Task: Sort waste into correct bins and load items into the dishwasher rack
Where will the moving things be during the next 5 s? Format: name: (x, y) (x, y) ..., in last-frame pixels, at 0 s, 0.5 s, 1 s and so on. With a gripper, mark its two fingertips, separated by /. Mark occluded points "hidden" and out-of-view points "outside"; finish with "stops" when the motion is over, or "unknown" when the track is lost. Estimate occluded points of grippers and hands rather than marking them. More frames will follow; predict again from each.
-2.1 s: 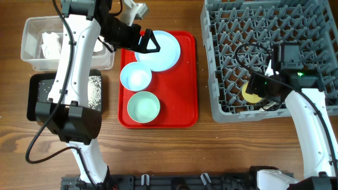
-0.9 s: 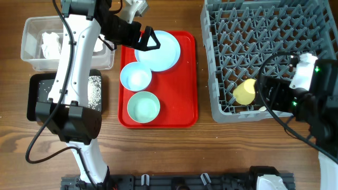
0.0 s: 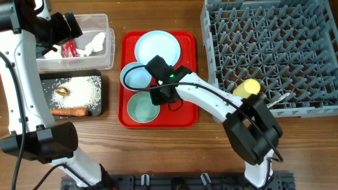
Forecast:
pale green bowl: (144, 107) (175, 81) (243, 23) (242, 21) (241, 19) (240, 20) (223, 41) stops
light blue bowl: (136, 77) (134, 74) (134, 74) (134, 74) (134, 74) (134, 74) (134, 74) (134, 74) (140, 83) (209, 65) (251, 54)
robot's right gripper: (157, 100)/(163, 99) (191, 77)/(191, 77) (249, 23)/(249, 23) (251, 27)/(251, 27) (248, 19)/(248, 19) (245, 19)/(245, 19) (208, 27)/(225, 15) (136, 78)/(158, 71) (149, 84)/(149, 84) (231, 52)/(231, 52) (254, 51)/(254, 51)

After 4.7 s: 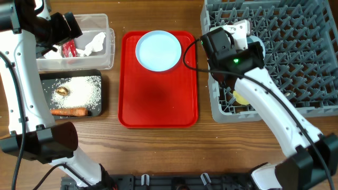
light blue bowl: (253, 50) (250, 56) hidden (229, 73) (229, 73) hidden (229, 73) stops
light blue plate: (158, 51) (158, 51) (158, 51) (158, 51) (151, 63) (171, 51) (245, 26) (246, 24) (247, 23) (251, 21) (251, 21)
robot's right gripper: (260, 49)/(260, 49) (255, 51)/(255, 51) (213, 72)/(229, 53) (152, 47)/(173, 44) (171, 68)/(175, 69) (191, 55)/(191, 55) (297, 19)/(297, 19) (276, 22)/(290, 17) (235, 48)/(274, 37) (239, 71)/(280, 60) (234, 95)/(265, 87)

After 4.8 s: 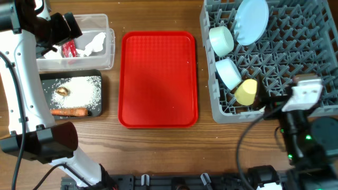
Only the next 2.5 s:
robot's left gripper: (53, 47)/(81, 33) (53, 47)/(81, 33) (70, 44)/(102, 35) (85, 89)/(113, 89) (89, 102)/(115, 100) (89, 102)/(115, 100)
robot's right gripper: (257, 76)/(297, 72) (234, 101)/(263, 96) stops

